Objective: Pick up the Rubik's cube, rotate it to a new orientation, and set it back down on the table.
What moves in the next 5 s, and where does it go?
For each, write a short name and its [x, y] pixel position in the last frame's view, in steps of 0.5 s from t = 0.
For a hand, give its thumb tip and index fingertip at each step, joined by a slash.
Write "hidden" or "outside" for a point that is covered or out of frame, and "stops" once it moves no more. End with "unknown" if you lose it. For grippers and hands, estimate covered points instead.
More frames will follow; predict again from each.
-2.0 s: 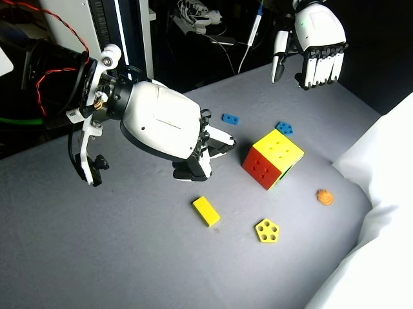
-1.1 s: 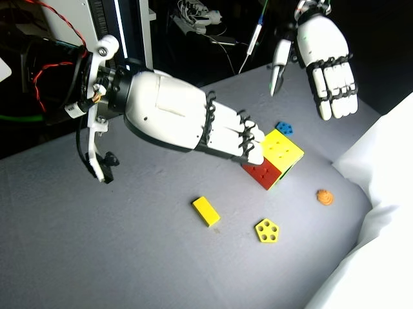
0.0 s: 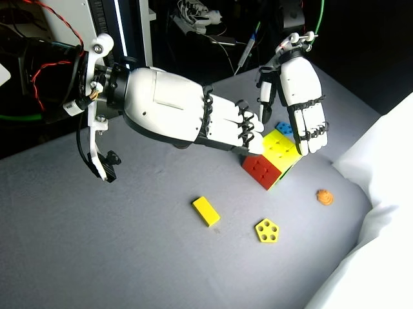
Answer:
left robot hand: [208, 115]/[263, 129] [210, 108]/[265, 120] [210, 108]/[267, 120] [210, 108]/[266, 120] [210, 108]/[265, 120] [209, 108]/[265, 120] [209, 107]/[264, 119] [209, 106]/[265, 117] [210, 105]/[266, 116] stops
right robot hand: [263, 122]/[303, 154] [261, 126]/[300, 162] [266, 131]/[305, 164] [265, 132]/[303, 171] [262, 134]/[300, 174] [260, 133]/[300, 174] [260, 133]/[304, 173] [260, 134]/[303, 175] [260, 135]/[303, 179] [262, 136]/[306, 179] [262, 136]/[307, 180]

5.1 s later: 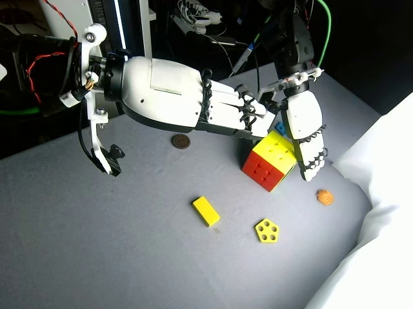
Rubik's cube: [272, 160] [270, 159] [264, 156] [264, 151] [264, 146] stops
left robot hand: [209, 104]/[266, 113] [209, 103]/[267, 113] [205, 113]/[268, 129] [207, 113]/[260, 128] [210, 113]/[252, 127] [214, 114]/[250, 123] [218, 115]/[251, 120] [216, 118]/[249, 125] [215, 120]/[247, 129] [213, 120]/[239, 129] [217, 121]/[245, 129]
right robot hand: [263, 136]/[307, 180] [263, 136]/[303, 179] [256, 133]/[285, 169] [254, 127]/[286, 165] [253, 120]/[288, 161] [253, 117]/[289, 159] [253, 116]/[290, 159] [251, 118]/[289, 161] stops

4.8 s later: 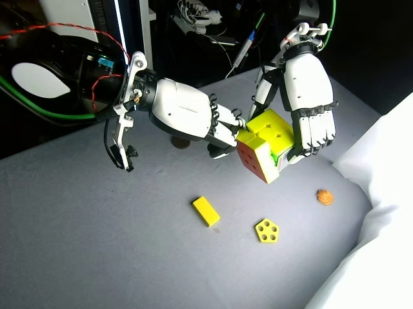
Rubik's cube: [267, 144] [267, 144] [269, 145] [269, 144] [268, 144] [269, 144] [274, 144] [278, 145] stops
left robot hand: [216, 120]/[245, 127] [217, 122]/[247, 131] [220, 124]/[249, 133] [220, 124]/[245, 133] [219, 125]/[243, 133] [219, 124]/[244, 132] [224, 126]/[249, 133] [226, 128]/[251, 136] [224, 131]/[250, 139] [223, 133]/[249, 144] [222, 140]/[252, 158]
right robot hand: [250, 120]/[290, 162] [250, 120]/[290, 162] [253, 121]/[293, 162] [252, 121]/[292, 162] [252, 121]/[292, 162] [252, 121]/[293, 162] [256, 122]/[299, 162] [258, 123]/[302, 162] stops

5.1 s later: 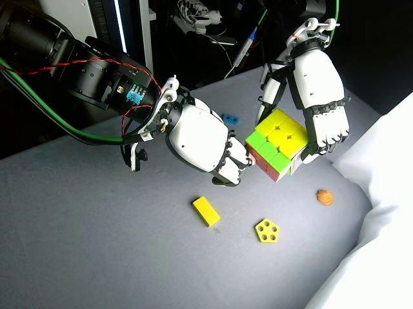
Rubik's cube: [278, 144] [272, 143] [267, 145] [262, 148] [269, 152] [262, 155] [260, 155] [260, 157] stops
left robot hand: [221, 142]/[253, 162] [216, 145]/[247, 169] [229, 139]/[273, 162] [243, 133]/[298, 155] [244, 128]/[301, 142] [241, 128]/[296, 147] [240, 127]/[294, 147] [238, 126]/[291, 143] [234, 126]/[284, 137] [232, 124]/[281, 136] [232, 122]/[263, 129]
right robot hand: [258, 124]/[305, 162] [254, 121]/[297, 162] [252, 122]/[294, 161] [250, 123]/[290, 160] [257, 127]/[296, 160] [251, 131]/[288, 161] [248, 131]/[287, 162] [248, 130]/[293, 165] [247, 126]/[303, 165] [244, 115]/[304, 155] [228, 104]/[258, 124]

